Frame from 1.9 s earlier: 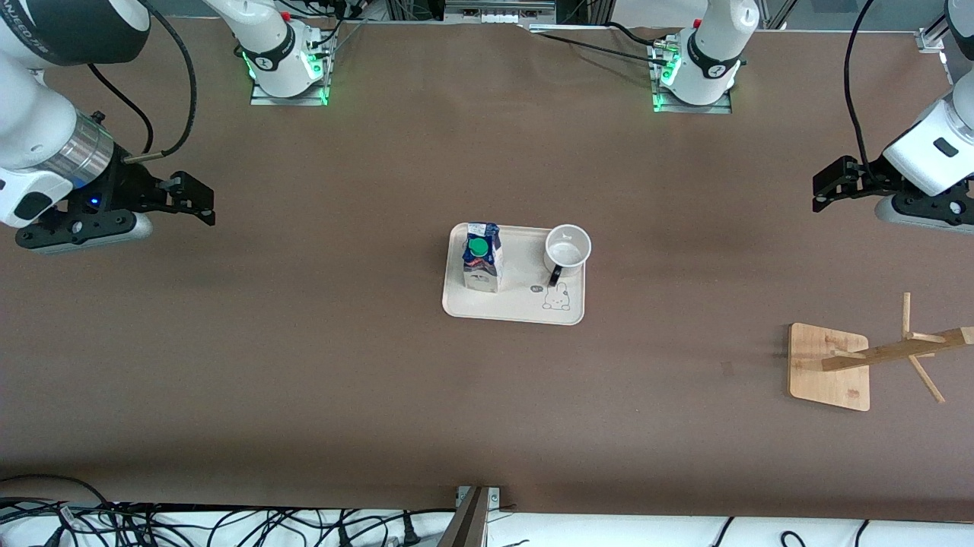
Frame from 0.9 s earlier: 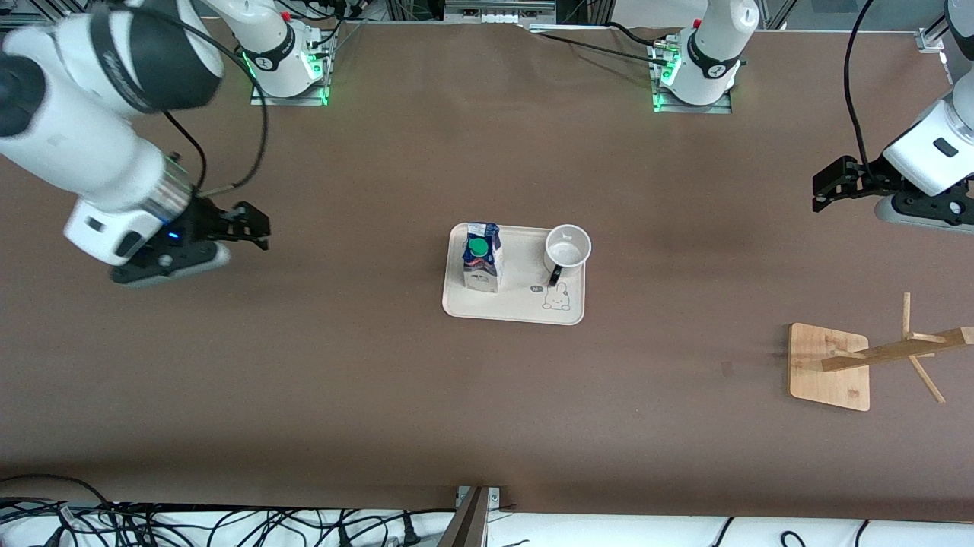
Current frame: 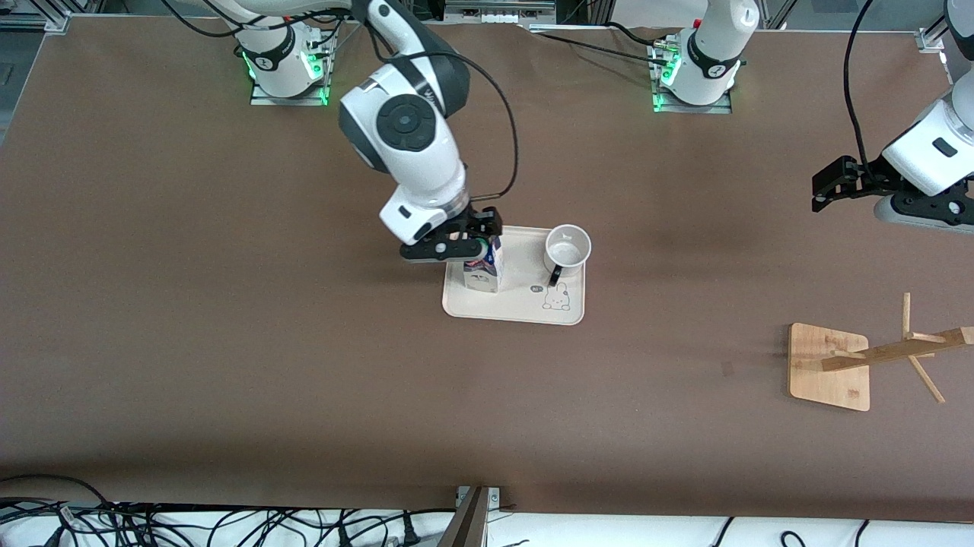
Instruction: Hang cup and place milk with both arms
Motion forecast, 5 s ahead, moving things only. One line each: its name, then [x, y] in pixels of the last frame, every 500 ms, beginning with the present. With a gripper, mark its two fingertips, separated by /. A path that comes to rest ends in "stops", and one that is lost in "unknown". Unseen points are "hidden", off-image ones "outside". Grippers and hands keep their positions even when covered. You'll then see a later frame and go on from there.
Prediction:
blue and white milk carton: [481, 258] [481, 258] [479, 259] [457, 262] [388, 274] [307, 288] [301, 281] [295, 275] stops
robot's left gripper: [816, 207]/[880, 216] [816, 207]/[880, 216] [816, 207]/[880, 216] [816, 207]/[880, 216] [816, 207]/[880, 216] [816, 207]/[880, 216] [788, 208]/[850, 219] [731, 213]/[789, 226] [671, 220]/[727, 234] [566, 242]/[614, 250] [529, 242]/[569, 254]
robot's right gripper: [438, 240]/[486, 238] [456, 239]/[502, 240] [462, 231]/[504, 235] [455, 246]/[473, 248] [381, 254]/[400, 253] [292, 271]/[312, 270] [275, 263]/[298, 262] [257, 271]/[301, 269] [202, 250]/[258, 245] [143, 213]/[206, 209] [141, 192]/[203, 190]

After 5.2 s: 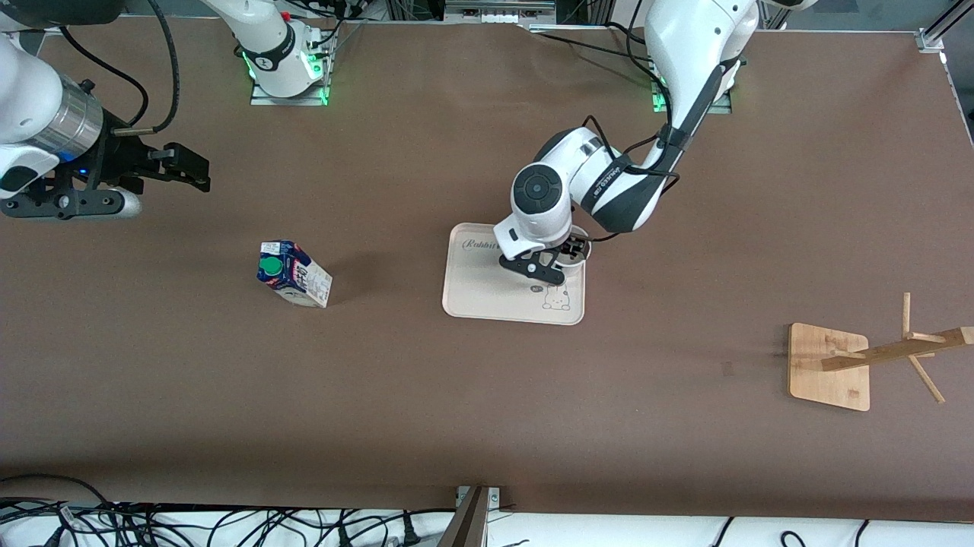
white smiley cup with black handle: [566, 251] [566, 251] [566, 253] [614, 270] [702, 296] [790, 305] [860, 299] [891, 294] [901, 293] [905, 297] [907, 304]
robot's left gripper: [533, 241]/[572, 253] [542, 238]/[566, 246] [547, 244]/[549, 244] [565, 242]/[569, 243] [686, 284]/[690, 284] [792, 295]/[795, 295] [841, 286]/[845, 287] [873, 279]/[877, 279] [882, 279]/[886, 280] [888, 284]/[892, 285] [892, 294]/[896, 294]

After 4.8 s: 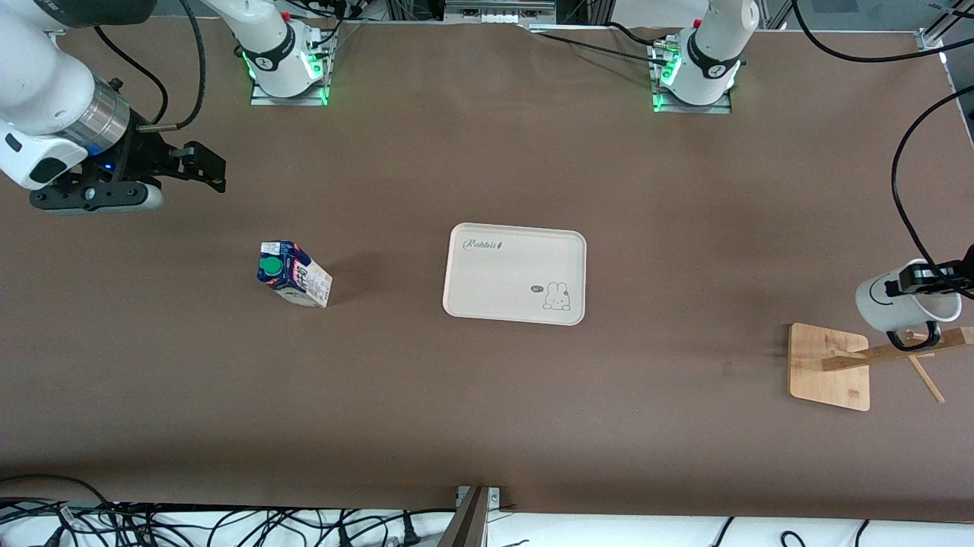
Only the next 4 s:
white smiley cup with black handle: [907, 302] [907, 305] [904, 366] [894, 354] [891, 349] stops
robot's left gripper: [889, 290]/[893, 291] [892, 295]/[895, 296] [876, 295]/[908, 296] [845, 289]/[905, 294] [817, 267]/[880, 276] [814, 234]/[876, 238] [827, 223]/[893, 228] [812, 214]/[877, 220] [809, 218]/[871, 224]
robot's right gripper: [161, 189]/[220, 187] [160, 196]/[220, 193] [152, 213]/[212, 211] [149, 221]/[210, 218] stops

